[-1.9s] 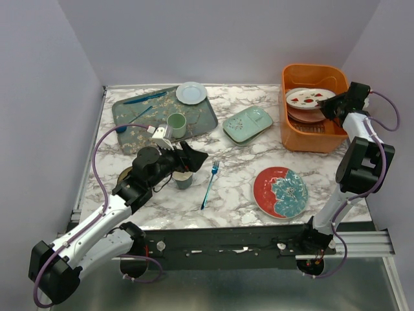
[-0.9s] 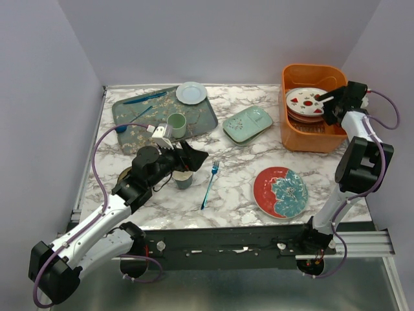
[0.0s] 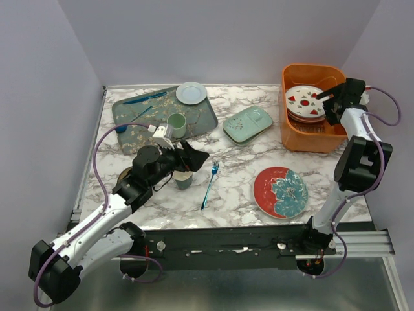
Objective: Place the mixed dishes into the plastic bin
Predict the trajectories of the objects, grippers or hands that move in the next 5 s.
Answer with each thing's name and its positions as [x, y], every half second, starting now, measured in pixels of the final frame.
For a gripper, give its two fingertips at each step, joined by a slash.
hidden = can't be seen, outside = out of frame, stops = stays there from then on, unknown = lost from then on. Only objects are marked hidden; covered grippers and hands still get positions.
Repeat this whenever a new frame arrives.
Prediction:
red plate with teal flower: [280, 192] [280, 192] [280, 192] [280, 192] [280, 192] [280, 192] [281, 193] [278, 193] [265, 185] [260, 175] [256, 166]
robot's left gripper: [191, 151]/[208, 153] [198, 151]/[214, 154] [219, 158]/[234, 163] [233, 174]/[249, 179] [241, 179]/[256, 183] [249, 183]/[260, 185] [256, 186]/[262, 186] [261, 184]/[261, 184] [245, 178]/[245, 178] [238, 165]/[238, 165] [233, 166]/[233, 166]
robot's right gripper: [318, 99]/[326, 117] [320, 99]/[329, 117] [307, 106]/[322, 116] [285, 136]/[296, 126] [283, 147]/[296, 131] [282, 150]/[292, 134] [282, 150]/[292, 134] [282, 150]/[292, 134] [278, 161]/[287, 142] [272, 186]/[274, 160] [275, 197]/[271, 173]

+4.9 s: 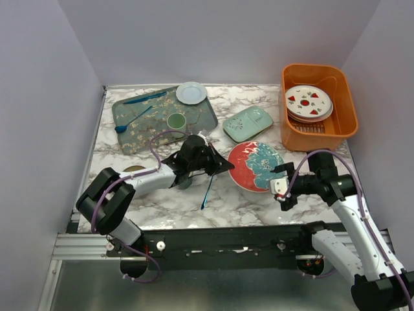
red plate with teal flower: [256, 167] [257, 164] [257, 163] [258, 162] [261, 162] [268, 155] [280, 141] [292, 126] [310, 108] [325, 92] [322, 94]
robot's left gripper: [234, 166]/[234, 166] [234, 164]/[234, 164] [236, 164]/[236, 164] [234, 163]/[234, 163] [236, 161]/[239, 156] [236, 157]/[242, 145] [213, 146]/[223, 139] [186, 142]/[204, 143] [166, 149]/[187, 153] [160, 151]/[181, 155] [159, 152]/[181, 156]
robot's right gripper: [274, 197]/[270, 172] [275, 193]/[271, 174] [273, 182]/[271, 173] [272, 174]/[272, 174] [274, 174]/[274, 174] [278, 173]/[278, 173] [287, 162]/[287, 162] [299, 146]/[299, 146] [313, 123]/[313, 123] [326, 111]/[326, 111] [322, 111]/[322, 111]

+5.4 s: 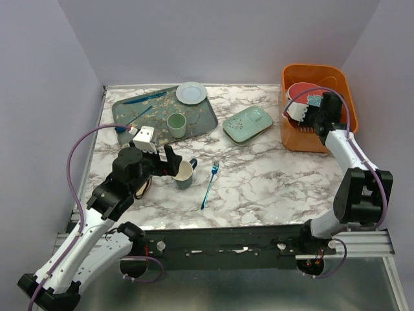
robot's right gripper: [315, 112]/[315, 112] [312, 106]/[312, 106] [310, 108]/[310, 108] [310, 108]/[311, 104] [309, 115]/[312, 107] [309, 114]/[314, 102] [310, 115]/[319, 99] [310, 115]/[319, 99] [308, 117]/[319, 102] [300, 117]/[316, 109] [299, 107]/[317, 106]

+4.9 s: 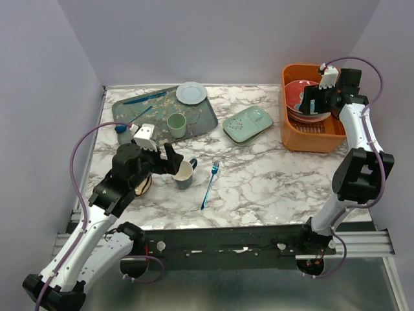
mint green divided rectangular dish: [248, 124] [248, 124] [248, 124] [248, 124] [248, 124] [248, 124] [248, 124] [248, 124] [244, 128] [240, 130] [237, 138]
robot's left gripper: [161, 151]/[182, 156] [177, 150]/[194, 154] [191, 144]/[205, 144] [214, 138]/[229, 134] [224, 130]/[240, 122] [221, 134]/[231, 128] [227, 132]/[232, 128] [229, 131]/[230, 130] [225, 132]/[225, 132] [219, 133]/[219, 133] [213, 141]/[213, 141]
robot's right gripper: [299, 109]/[318, 106] [297, 107]/[315, 107] [288, 122]/[302, 114] [282, 140]/[293, 126] [281, 143]/[291, 129] stops

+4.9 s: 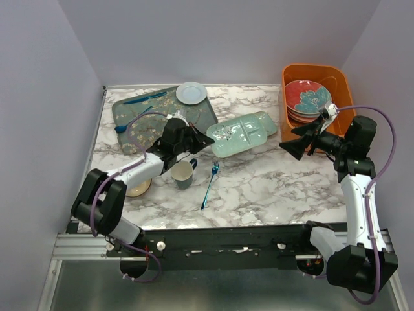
mint green divided rectangular dish: [237, 135] [239, 147] [244, 155] [248, 156] [249, 155] [255, 154] [270, 139] [288, 104] [301, 87] [311, 90] [314, 93]
robot's left gripper: [213, 140]/[213, 140] [211, 149]/[211, 149] [218, 156]/[218, 156] [222, 156]/[222, 156] [222, 155]/[222, 155] [221, 150]/[229, 148] [191, 138]/[205, 140] [156, 148]/[177, 151] [152, 151]/[174, 154] stops
robot's right gripper: [280, 143]/[292, 130] [278, 143]/[287, 134] [273, 143]/[281, 138] [266, 145]/[273, 142] [268, 144]/[270, 144] [271, 144]/[272, 144] [293, 132]/[293, 132] [312, 105]/[313, 106] [324, 95]/[324, 96] [329, 105]/[329, 106] [332, 106]/[332, 108]

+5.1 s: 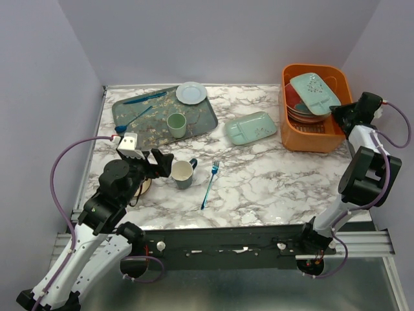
mint green divided rectangular dish: [315, 94] [311, 97] stops
robot's left gripper: [150, 152]/[172, 154] [150, 152]/[172, 154] [150, 152]/[172, 154] [149, 152]/[172, 154] [150, 152]/[172, 154] [165, 149]/[185, 153] [198, 146]/[213, 146] [224, 139]/[240, 135] [228, 137]/[242, 131] [225, 135]/[236, 130] [224, 134]/[230, 131]
robot's right gripper: [332, 108]/[332, 109] [328, 110]/[328, 111] [327, 107]/[328, 112] [327, 96]/[331, 112] [331, 91]/[337, 108] [320, 95]/[329, 108] [298, 114]/[307, 113] [293, 132]/[301, 123] [292, 135]/[299, 125] stops

